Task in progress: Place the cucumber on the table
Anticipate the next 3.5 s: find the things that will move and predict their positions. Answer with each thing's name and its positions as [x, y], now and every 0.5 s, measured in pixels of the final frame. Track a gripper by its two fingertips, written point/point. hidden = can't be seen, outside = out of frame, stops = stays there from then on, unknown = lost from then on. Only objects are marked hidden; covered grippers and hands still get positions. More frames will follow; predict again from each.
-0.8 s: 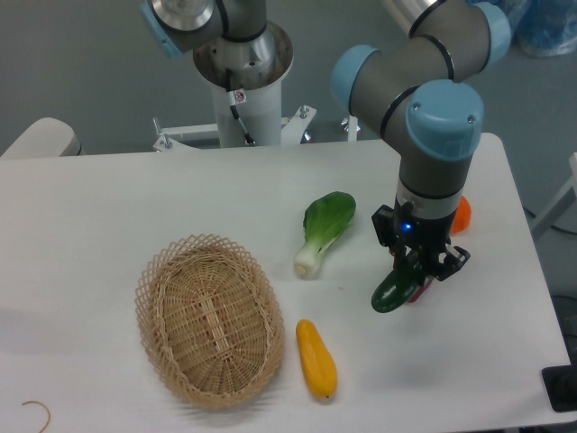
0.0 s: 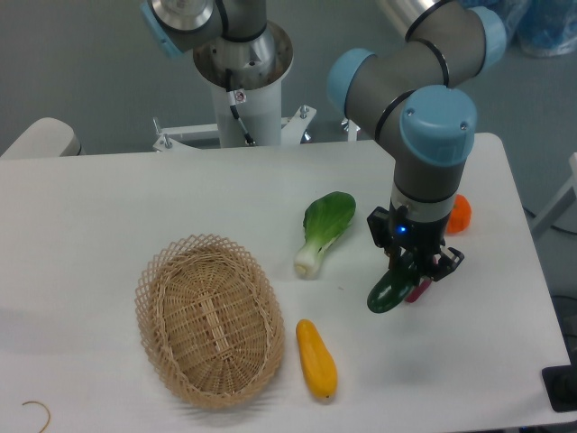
dark green cucumber: [408, 272] [402, 290] [397, 308] [391, 327] [385, 321] [380, 322] stops
gripper: [415, 279]/[397, 268] [398, 304]/[380, 296] [408, 333]/[389, 329] [399, 328]/[381, 326] [396, 322]/[377, 321] [409, 320]/[362, 318] [433, 323]/[379, 322] [464, 298]/[409, 277]

